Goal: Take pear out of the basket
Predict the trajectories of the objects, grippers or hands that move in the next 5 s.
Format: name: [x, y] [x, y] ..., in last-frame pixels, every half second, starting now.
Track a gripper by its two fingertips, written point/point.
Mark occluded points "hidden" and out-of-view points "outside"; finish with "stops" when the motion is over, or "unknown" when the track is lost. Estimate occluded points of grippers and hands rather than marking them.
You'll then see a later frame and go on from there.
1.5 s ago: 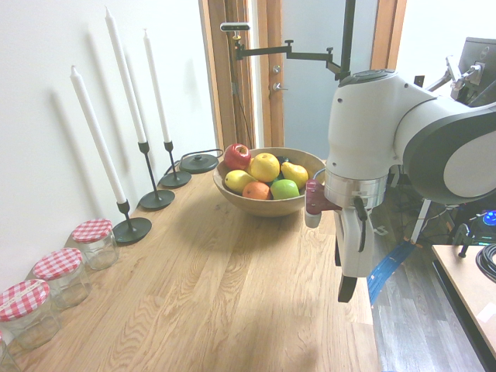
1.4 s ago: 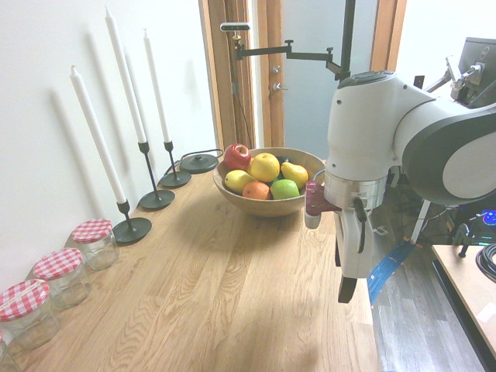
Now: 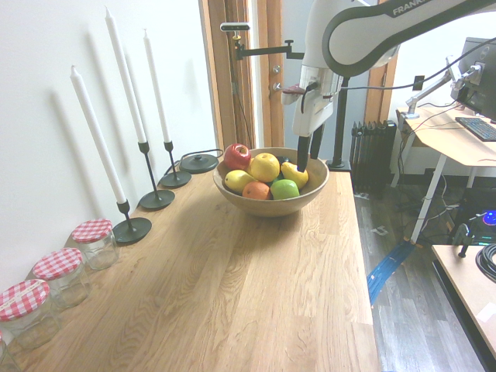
round yellow pear: [264, 167] [264, 167] [263, 167] [262, 167] [261, 167] [255, 157] [247, 156] [245, 204] [256, 256] [260, 268] [260, 267]
gripper: [312, 157]/[301, 168] [301, 157]/[289, 166] [285, 153]/[273, 162] [277, 162]/[265, 172] [271, 166]/[259, 176] [268, 165]/[258, 173] [249, 141]/[240, 150] [245, 191]/[238, 208] [259, 245]/[252, 269] [263, 258]/[256, 283] [263, 257]/[257, 281]

